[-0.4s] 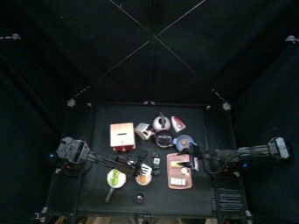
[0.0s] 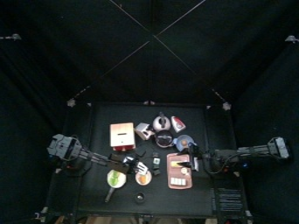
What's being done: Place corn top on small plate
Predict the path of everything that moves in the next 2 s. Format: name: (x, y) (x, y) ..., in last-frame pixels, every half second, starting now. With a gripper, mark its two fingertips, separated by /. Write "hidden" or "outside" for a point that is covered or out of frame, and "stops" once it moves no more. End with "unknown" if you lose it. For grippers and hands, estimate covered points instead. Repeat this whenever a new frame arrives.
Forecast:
white slotted spatula: (138, 166) (122, 169) (122, 172) stops
left gripper: (135, 170)/(137, 167) (119, 173)/(122, 171) (121, 178)/(126, 176) stops

